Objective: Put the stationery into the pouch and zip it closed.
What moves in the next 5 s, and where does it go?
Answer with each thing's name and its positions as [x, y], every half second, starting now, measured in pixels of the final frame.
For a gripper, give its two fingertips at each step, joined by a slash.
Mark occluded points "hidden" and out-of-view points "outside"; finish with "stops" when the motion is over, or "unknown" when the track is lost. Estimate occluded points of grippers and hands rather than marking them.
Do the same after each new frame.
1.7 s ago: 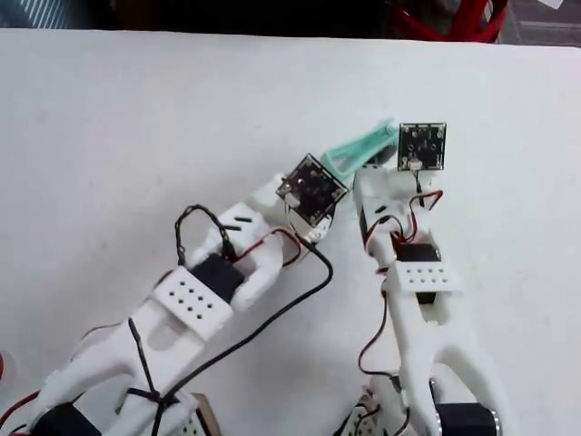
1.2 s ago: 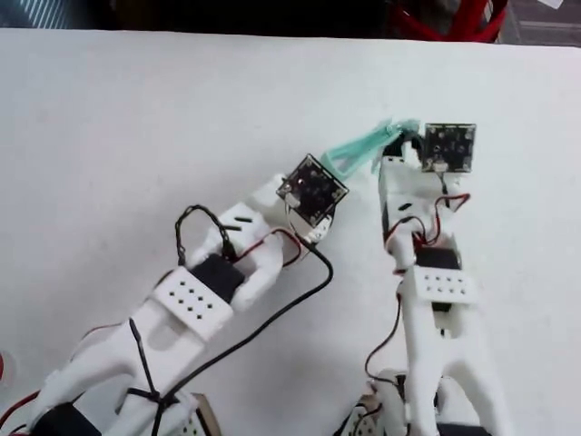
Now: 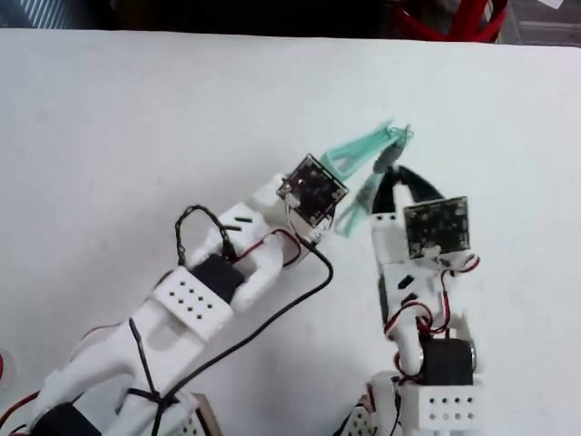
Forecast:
right gripper: [391, 166]/[399, 165] [389, 160]/[411, 157] [388, 155]/[423, 149] [386, 149]/[435, 141] [384, 147]/[427, 139] [383, 145]/[418, 136] [391, 144]/[412, 138] [391, 152]/[406, 152] [372, 174]/[386, 173] [354, 203]/[365, 201] [369, 224]/[389, 224]

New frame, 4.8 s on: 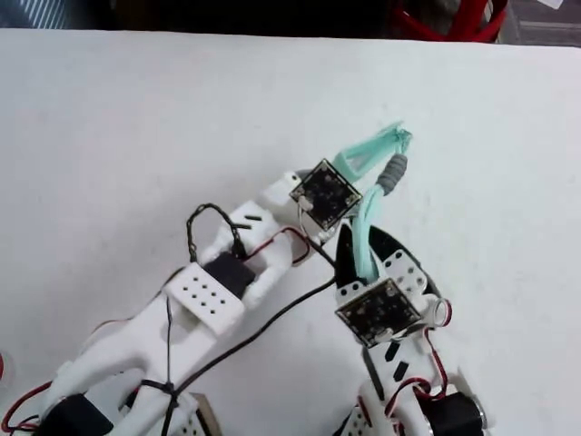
right gripper: [344, 223]/[355, 222] [406, 225]/[439, 227] [467, 227]/[523, 232] [486, 219]/[551, 224] [441, 196]/[493, 194] [404, 173]/[445, 167] [394, 154]/[439, 151] [381, 158]/[435, 153] [381, 158]/[434, 151] [377, 156]/[430, 146] [384, 151]/[416, 142]

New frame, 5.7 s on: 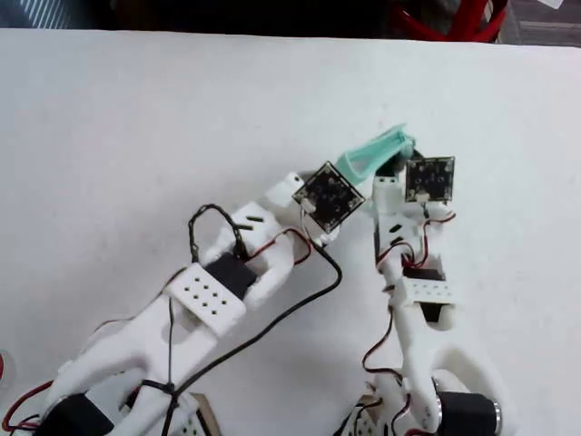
clear zip pouch with teal trim: [315, 201] [322, 203] [328, 205] [333, 206] [334, 206] [335, 205] [341, 189] [347, 172] [353, 158] [356, 156] [360, 153]
left gripper: [326, 183]/[330, 189] [334, 187]/[338, 192] [341, 188]/[346, 193] [347, 187]/[352, 193] [348, 188]/[353, 193] [350, 188]/[354, 193] [356, 171]/[360, 176] [362, 153]/[366, 158] [367, 138]/[372, 144] [368, 136]/[373, 141] [369, 134]/[374, 139]
right gripper: [399, 149]/[409, 146] [410, 148]/[422, 147] [399, 173]/[412, 171] [379, 213]/[392, 209] [383, 252]/[396, 247] [388, 292]/[399, 285] [373, 301]/[384, 291] [358, 310]/[368, 298] [351, 320]/[365, 301] [375, 331]/[409, 295] [398, 342]/[454, 289]

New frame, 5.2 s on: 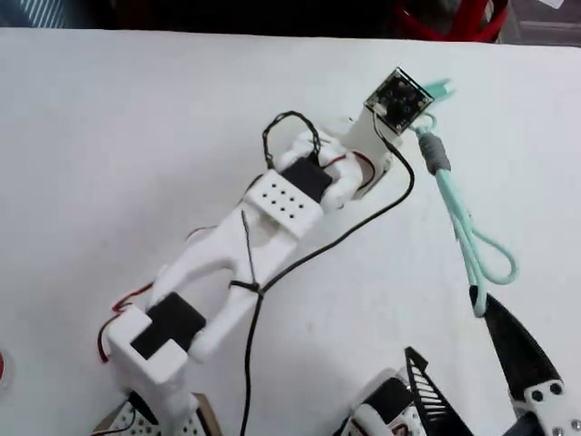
clear zip pouch with teal trim: [361, 152] [330, 157] [272, 185] [227, 227] [204, 196] [229, 195] [267, 197] [277, 223] [277, 253] [268, 248] [266, 245]
yellow pen: hidden hidden hidden [173, 205] [153, 190] hidden hidden hidden hidden hidden hidden
left gripper: [369, 133]/[374, 138] [332, 125]/[338, 131] [275, 168]/[280, 174] [240, 209]/[242, 215] [215, 182]/[219, 187] [247, 178]/[251, 183] [283, 181]/[286, 186] [294, 209]/[296, 215] [298, 235]/[300, 245] [291, 220]/[294, 237] [290, 209]/[293, 231]
right gripper: [408, 347]/[472, 286] [379, 314]/[445, 273] [405, 252]/[424, 243] [415, 203]/[421, 203] [415, 206]/[421, 207] [414, 208]/[421, 209] [414, 209]/[420, 210] [416, 207]/[422, 208] [419, 207]/[425, 208] [423, 207]/[429, 208] [428, 207]/[434, 209]

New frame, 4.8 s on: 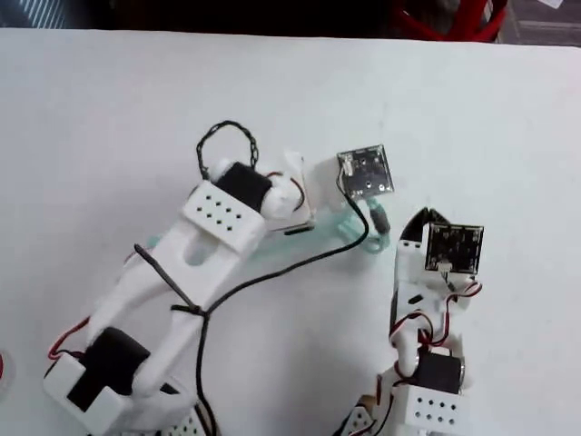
clear zip pouch with teal trim: [261, 238] [275, 255] [286, 277] [284, 309] [284, 311] [287, 312] [297, 316] stops
green and white glue stick: hidden hidden hidden [234, 333] [238, 326] [241, 327] [252, 329] stops
yellow pen: hidden hidden hidden [257, 331] [261, 325] [264, 326] [272, 328] stops
dark red marker: hidden hidden hidden [257, 302] [256, 302] [259, 303] [271, 307] stops
white pen: hidden hidden hidden [319, 312] [319, 312] [322, 314] [333, 318] stops
left gripper: [284, 202]/[288, 223] [298, 220]/[301, 242] [304, 228]/[307, 249] [260, 199]/[266, 220] [164, 209]/[172, 223] [160, 271]/[164, 275] [200, 270]/[204, 274] [195, 248]/[199, 252] [190, 226]/[194, 230] [162, 173]/[167, 175] [53, 223]/[60, 223]
right gripper: [426, 207]/[432, 209] [431, 207]/[437, 208] [436, 206]/[442, 207] [438, 206]/[444, 208] [431, 207]/[438, 208] [415, 215]/[421, 216] [408, 231]/[414, 231] [405, 230]/[411, 230] [402, 229]/[408, 229] [399, 216]/[406, 215] [427, 236]/[435, 235]

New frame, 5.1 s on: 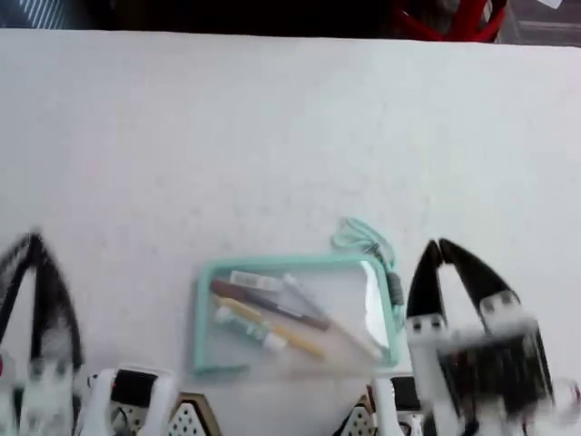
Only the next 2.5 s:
left gripper: [32, 233]/[38, 233] [25, 317]/[32, 318] [119, 187]/[124, 187] [135, 209]/[139, 210] [154, 270]/[160, 272] [154, 272]/[160, 273]
right gripper: [433, 240]/[441, 239] [467, 365]/[478, 363] [410, 211]/[418, 211] [373, 240]/[379, 239] [373, 290]/[380, 288] [378, 291]/[384, 289]

